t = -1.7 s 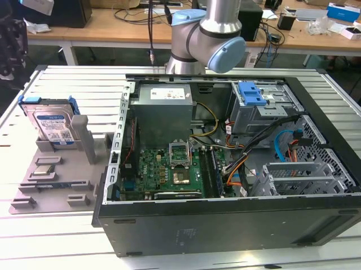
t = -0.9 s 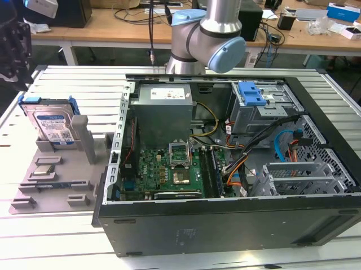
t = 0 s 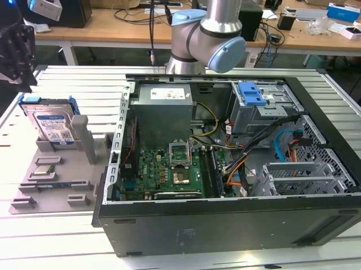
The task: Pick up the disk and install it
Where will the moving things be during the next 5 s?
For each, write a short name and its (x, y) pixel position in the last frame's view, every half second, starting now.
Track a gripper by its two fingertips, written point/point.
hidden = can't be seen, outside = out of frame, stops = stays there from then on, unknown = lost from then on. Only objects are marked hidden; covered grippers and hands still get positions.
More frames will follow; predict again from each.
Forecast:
gripper: (25, 87)/(20, 93) (27, 88)/(22, 95) (34, 95)/(29, 102) (35, 98)/(30, 104) (35, 98)/(31, 104) (38, 96)/(31, 106) (39, 95)/(31, 109) (43, 100)/(35, 114) (44, 103)/(37, 117) (46, 107)/(39, 121) (48, 111)/(41, 125)

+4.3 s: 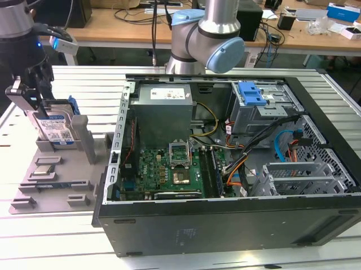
hard disk in blue caddy: (55, 123) (55, 123) (55, 123) (55, 122) (55, 122) (55, 122) (55, 121) (55, 117) (54, 113) (54, 109) (51, 102)
gray parts tray: (63, 174) (63, 174) (63, 174) (63, 173) (64, 173) (64, 172) (64, 172) (65, 170) (65, 167) stops
gripper: (45, 105)/(38, 119) (48, 110)/(41, 124) (48, 111)/(41, 125) (47, 114)/(43, 122) (47, 114)/(43, 122) (47, 114)/(43, 122) (46, 113)/(42, 121) (48, 107)/(44, 115) (48, 105)/(44, 112) (46, 100)/(42, 108) (42, 92)/(37, 100)

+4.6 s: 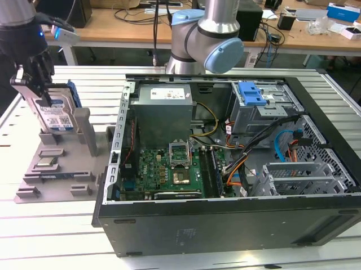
hard disk in blue caddy: (54, 109) (51, 100) (47, 92) (43, 83) (40, 75) (37, 66) (34, 58) (31, 51) (28, 42) (24, 34) (20, 24)
gripper: (45, 99)/(41, 107) (41, 90)/(37, 98) (35, 78)/(30, 86) (31, 69)/(26, 76) (27, 60)/(22, 67) (24, 53)/(18, 60) (20, 43)/(14, 50) (15, 33)/(8, 40) (10, 24)/(3, 30) (7, 16)/outside (0, 2)/outside

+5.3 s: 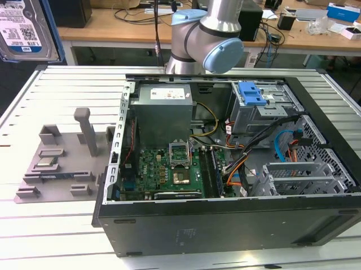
hard disk in blue caddy: (17, 17) (14, 13) (10, 9) (8, 5) (7, 3) (11, 3) (13, 2) (14, 1) (14, 1) (15, 2) (22, 2)

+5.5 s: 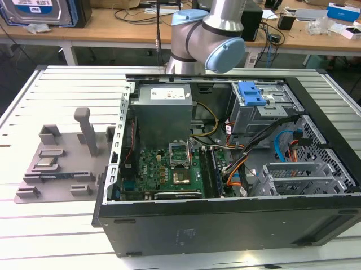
hard disk in blue caddy: (33, 3) (51, 3) (70, 3) (89, 3) (108, 3) (120, 3) (132, 3) (143, 3) (154, 4) (164, 4) (170, 6)

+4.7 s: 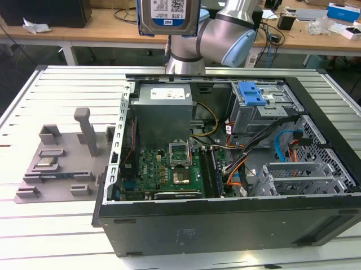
hard disk in blue caddy: (169, 5) (171, 8) (173, 11) (175, 14) (175, 18) (176, 23) (176, 27) (177, 31) (178, 36) (179, 41) (181, 47)
gripper: outside outside outside outside outside outside outside/(165, 3) (165, 2)/(166, 9) (166, 6)/(166, 15) (166, 11)/(166, 20) (167, 18)/(167, 27)

